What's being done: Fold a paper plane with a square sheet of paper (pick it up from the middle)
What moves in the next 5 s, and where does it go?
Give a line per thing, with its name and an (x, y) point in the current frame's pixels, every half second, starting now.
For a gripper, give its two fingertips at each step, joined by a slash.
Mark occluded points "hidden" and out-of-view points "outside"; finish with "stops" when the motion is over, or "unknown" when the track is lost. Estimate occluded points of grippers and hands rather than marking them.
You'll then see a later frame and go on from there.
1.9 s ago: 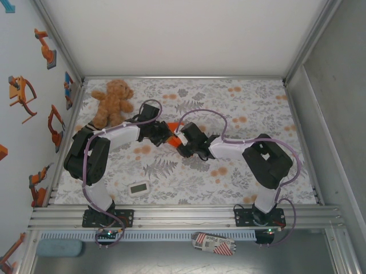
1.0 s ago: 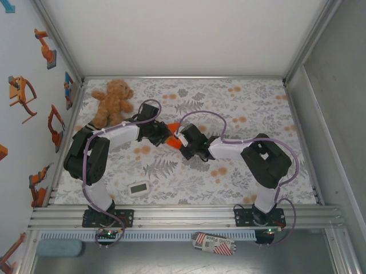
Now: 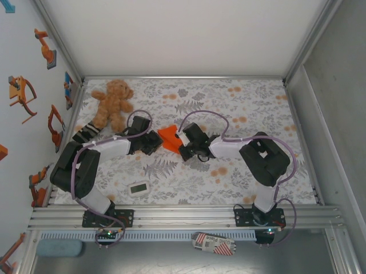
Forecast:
robot's left gripper: (161, 144)/(162, 143) (166, 145)/(167, 143) (166, 145)/(167, 143) (166, 145)/(168, 142) (168, 139)/(171, 137) (168, 141)/(173, 137) stops

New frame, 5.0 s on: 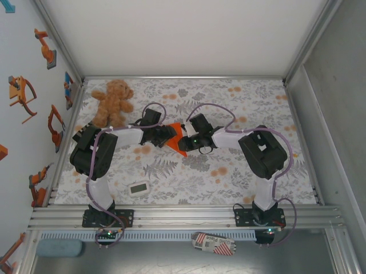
robot's left gripper: (169, 142)/(176, 137) (169, 142)/(176, 137) (168, 141)/(176, 136) (166, 139)/(173, 135) (171, 140)/(177, 136) (171, 141)/(178, 136) (171, 141)/(177, 137) (170, 141)/(177, 137) (175, 133)/(179, 131) (177, 138)/(179, 137) (178, 139)/(179, 138)

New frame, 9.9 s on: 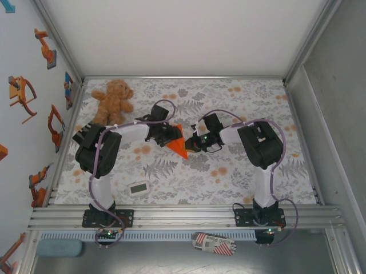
robot's left gripper: (171, 142)/(180, 138) (171, 142)/(179, 139) (171, 142)/(180, 139) (171, 143)/(180, 139) (171, 143)/(180, 140) (170, 143)/(180, 140) (170, 144)/(180, 140) (170, 144)/(180, 140) (170, 144)/(180, 140) (167, 133)/(175, 128) (179, 133)/(180, 132)

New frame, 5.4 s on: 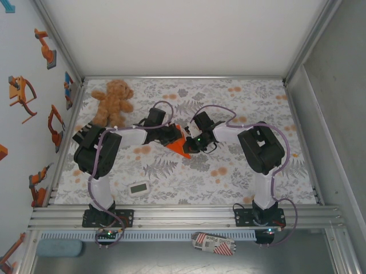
robot's left gripper: (182, 138)/(183, 137) (179, 139)/(179, 139) (177, 139)/(177, 139) (174, 139)/(175, 139) (171, 137)/(172, 137) (154, 125)/(155, 125) (171, 127)/(172, 127) (178, 137)/(178, 137) stops

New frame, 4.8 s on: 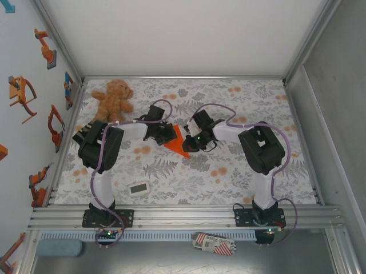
robot's left gripper: (176, 139)/(176, 138) (176, 139)/(176, 139) (176, 139)/(176, 139) (176, 139)/(176, 139) (176, 139)/(176, 138) (177, 134)/(177, 134) (182, 141)/(182, 141) (174, 136)/(174, 136) (154, 121)/(154, 121) (177, 133)/(177, 133) (177, 139)/(177, 139)
robot's right gripper: (183, 151)/(183, 151) (184, 154)/(185, 154) (187, 158)/(187, 158) (187, 152)/(187, 152) (182, 149)/(182, 149) stops

